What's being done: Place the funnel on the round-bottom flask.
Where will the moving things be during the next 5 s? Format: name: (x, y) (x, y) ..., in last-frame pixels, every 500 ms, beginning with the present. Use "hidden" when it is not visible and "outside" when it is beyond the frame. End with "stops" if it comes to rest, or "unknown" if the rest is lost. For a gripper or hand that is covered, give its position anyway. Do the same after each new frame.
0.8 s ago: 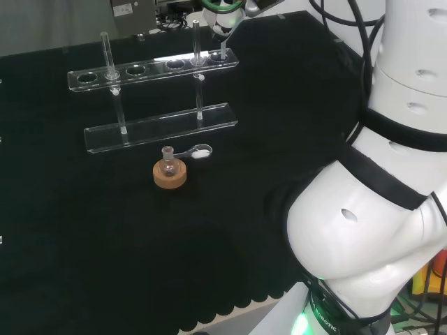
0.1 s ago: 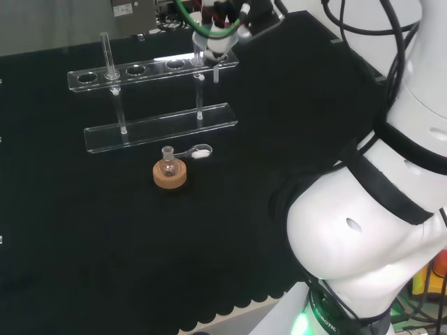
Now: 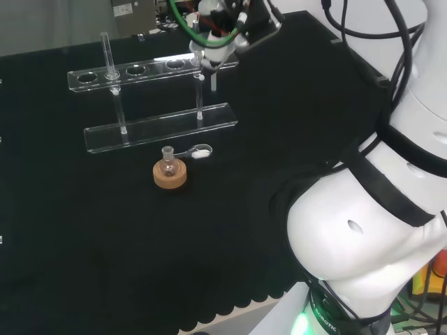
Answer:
translucent plastic funnel: (211, 59) (189, 82) (179, 97) (168, 111) (154, 120) (155, 120) (160, 118) (166, 116) (163, 118) (159, 121) (157, 124)
robot's hand: (214, 53) (191, 77) (183, 93) (170, 106) (152, 115) (165, 112) (170, 108) (169, 110) (169, 110) (164, 115) (163, 118)

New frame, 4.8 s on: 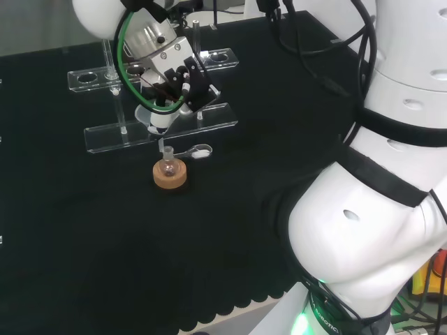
translucent plastic funnel: (156, 124) (159, 124) (162, 124) (166, 124) (169, 125) (167, 128) (165, 132) (165, 135) (167, 134) (167, 136) (165, 138)
robot's hand: (159, 118) (165, 117) (165, 116) (168, 118) (171, 120) (167, 126) (163, 127) (167, 130) (169, 129) (169, 130) (161, 127)

